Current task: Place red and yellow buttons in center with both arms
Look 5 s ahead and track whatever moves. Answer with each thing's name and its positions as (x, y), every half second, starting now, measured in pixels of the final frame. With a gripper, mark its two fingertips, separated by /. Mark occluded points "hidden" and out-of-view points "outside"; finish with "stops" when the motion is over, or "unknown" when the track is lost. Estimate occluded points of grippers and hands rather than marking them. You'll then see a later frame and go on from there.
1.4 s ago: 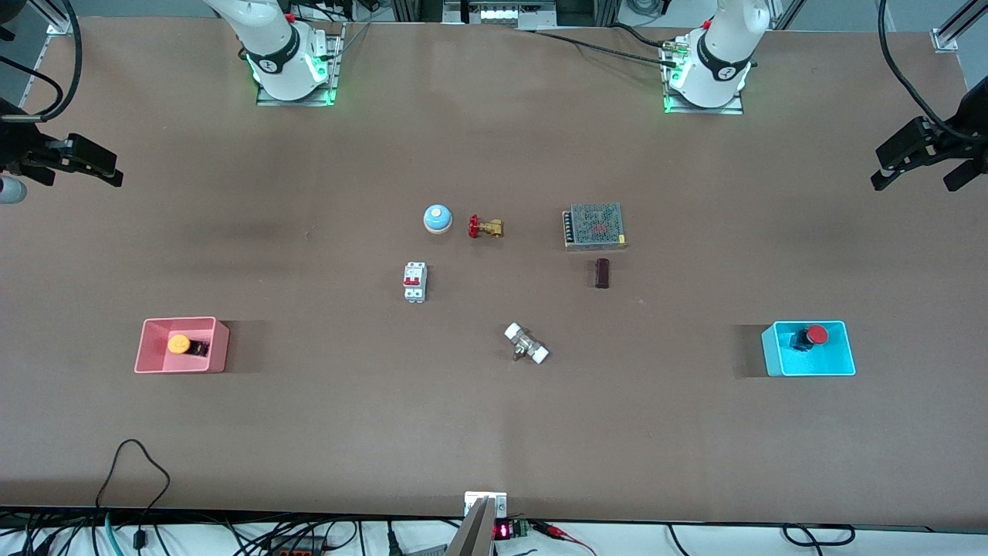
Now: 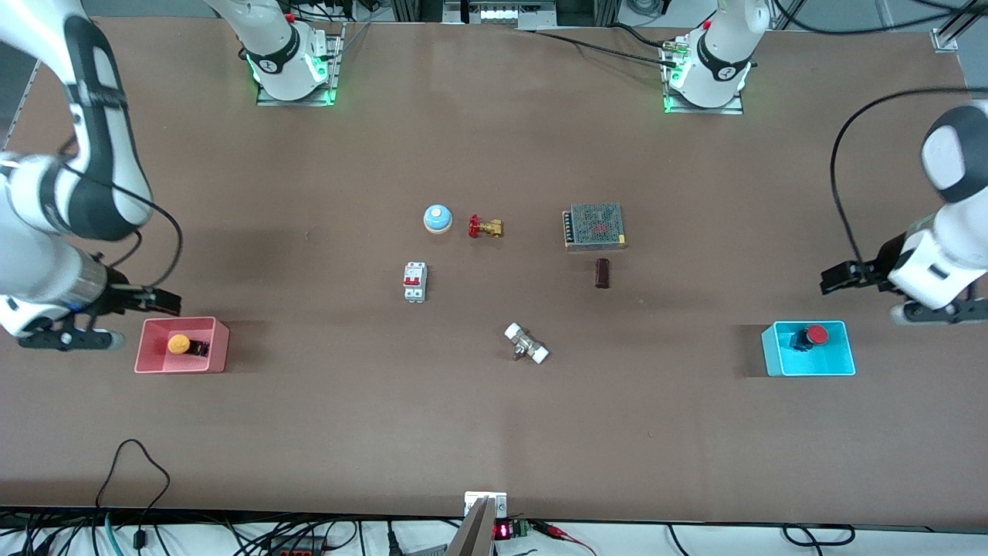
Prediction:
yellow push button: (187, 344) (187, 344) (187, 344) (187, 344) (187, 344) (183, 348) (168, 346) (215, 336) (295, 327) (341, 321) (350, 320)
red push button: (810, 337) (810, 337) (810, 337) (810, 337) (819, 337) (813, 329) (764, 318) (708, 312) (679, 310) (662, 308) (658, 304)
robot's left gripper: (823, 291)/(875, 288) (807, 321)/(854, 318) (797, 332)/(839, 331) (797, 332)/(827, 331) (807, 334)/(826, 333) (818, 320)/(840, 320) (750, 311)/(770, 309) (695, 305)/(714, 303) (671, 305)/(689, 303) (655, 302)/(672, 299) (647, 303)/(670, 299)
robot's right gripper: (125, 311)/(175, 313) (149, 333)/(196, 334) (151, 338)/(197, 338) (153, 342)/(198, 342) (158, 343)/(198, 343) (167, 348)/(187, 347) (152, 348)/(172, 347) (180, 338)/(203, 335) (289, 326)/(309, 321) (325, 323)/(344, 320) (335, 324)/(353, 320)

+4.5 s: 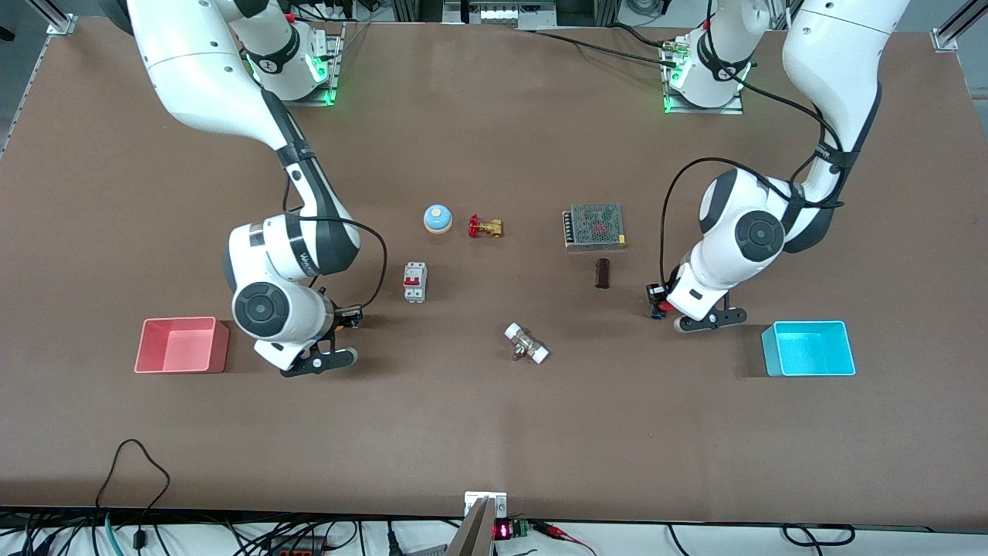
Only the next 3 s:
robot's left gripper: (654, 302)/(671, 299) (647, 304)/(672, 300) (701, 304)/(746, 298) (776, 283)/(829, 281) (808, 257)/(866, 259) (835, 223)/(898, 225) (849, 204)/(912, 206)
robot's right gripper: (326, 323)/(345, 319) (335, 324)/(355, 320) (322, 327)/(365, 318) (287, 333)/(337, 327) (181, 293)/(238, 294) (70, 247)/(132, 248) (52, 221)/(114, 223)

